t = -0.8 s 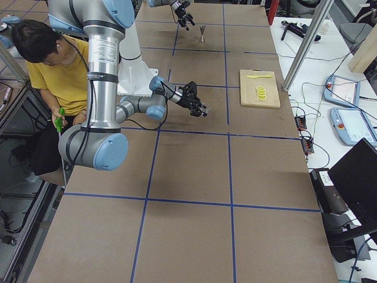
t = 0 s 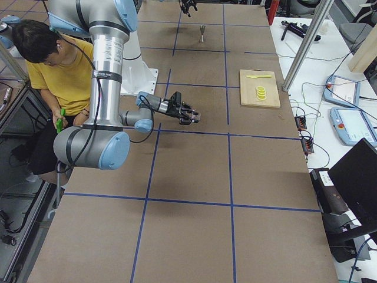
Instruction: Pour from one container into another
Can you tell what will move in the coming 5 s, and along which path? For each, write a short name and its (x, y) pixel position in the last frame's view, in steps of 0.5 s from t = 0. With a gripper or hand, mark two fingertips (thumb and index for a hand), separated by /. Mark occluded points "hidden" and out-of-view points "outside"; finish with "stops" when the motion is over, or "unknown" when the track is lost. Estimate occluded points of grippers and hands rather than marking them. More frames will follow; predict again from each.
small clear glass cup: (196, 117) (193, 123) (191, 129) (190, 131) (190, 132) (190, 133) (190, 133) (190, 133) (190, 133) hidden hidden
hand on the left: (63, 119)/(60, 128) (63, 118)/(59, 127) (62, 117)/(58, 126) (64, 118)/(61, 127) (66, 119)/(64, 128) (65, 118)/(63, 127) outside outside (67, 117)/(64, 124) (64, 110)/(62, 117) (62, 106)/(60, 113)
robot's left gripper: (194, 16)/(188, 21) (199, 13)/(193, 19) (200, 13)/(193, 19) (200, 13)/(193, 19) (200, 14)/(193, 19) (200, 14)/(193, 19) (200, 14)/(193, 19) (198, 14)/(193, 20) (201, 14)/(196, 19) (201, 10)/(197, 14) (202, 5)/(198, 9)
robot's right gripper: (199, 115)/(199, 122) (194, 125)/(194, 132) (193, 128)/(193, 134) (193, 130)/(193, 138) (192, 130)/(192, 139) (189, 127)/(190, 139) (180, 133)/(181, 146) (183, 143)/(185, 157) (197, 149)/(199, 165) (209, 159)/(213, 177) (204, 165)/(207, 184)

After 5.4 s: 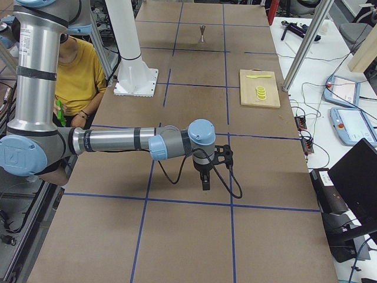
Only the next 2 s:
hand on the right: (71, 124)/(74, 130) (65, 125)/(67, 130) (60, 124)/(61, 129) (56, 121)/(57, 126) (54, 118)/(54, 123)

